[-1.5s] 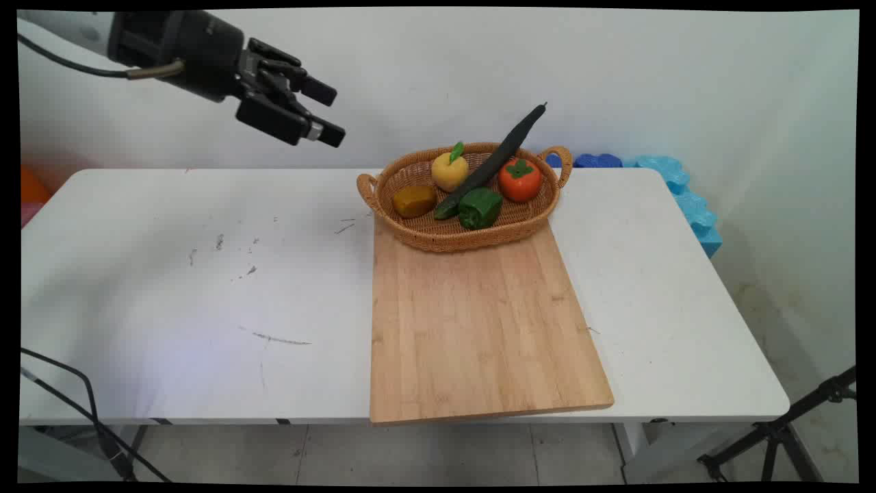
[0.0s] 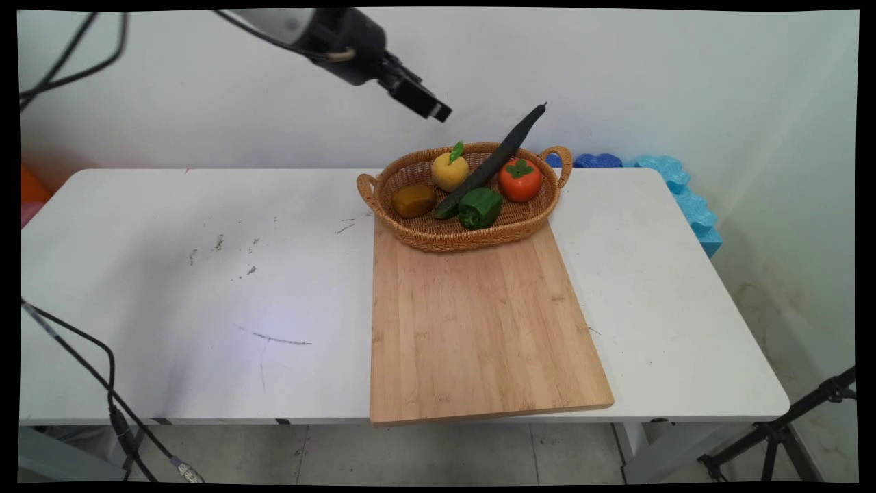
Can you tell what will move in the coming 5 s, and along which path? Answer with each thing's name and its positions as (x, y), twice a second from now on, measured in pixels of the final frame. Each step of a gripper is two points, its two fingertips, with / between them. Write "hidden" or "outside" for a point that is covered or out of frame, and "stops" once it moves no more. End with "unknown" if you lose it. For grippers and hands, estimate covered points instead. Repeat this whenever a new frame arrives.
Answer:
long dark green cucumber: (493, 163) (493, 163) (493, 163) (493, 163) (493, 163) (493, 163) (495, 161) (494, 148) (487, 123) (467, 136) (444, 182)
black robot gripper: (443, 118)/(449, 111) (474, 122)/(479, 114) (493, 137)/(496, 125) (507, 149)/(507, 135) (514, 157)/(508, 141) (519, 164)/(509, 145) (518, 161)/(509, 147) (519, 148)/(511, 136) (514, 124)/(507, 113) (495, 140)/(490, 127) (473, 193)/(468, 176)

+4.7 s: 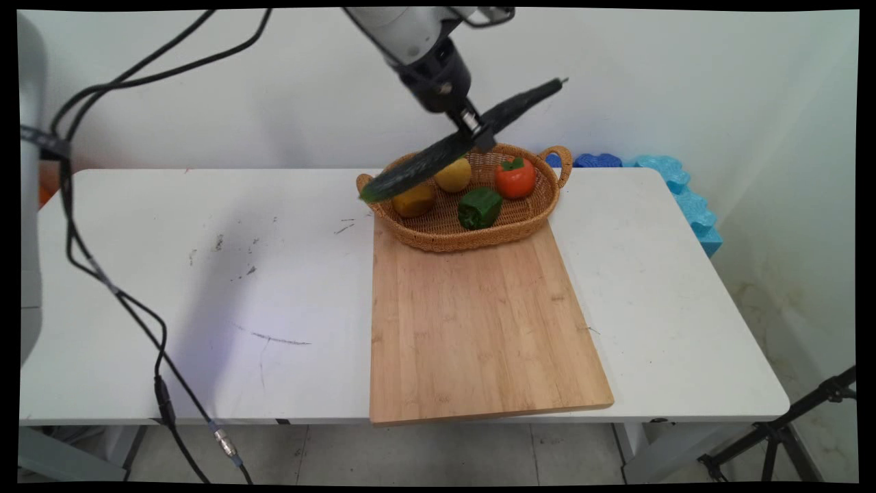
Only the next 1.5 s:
long dark green cucumber: (460, 142) (438, 200) (439, 242) (453, 263)
black robot gripper: (489, 148)/(483, 134) (466, 214)/(461, 196) (458, 259)/(453, 238) (469, 282)/(462, 260)

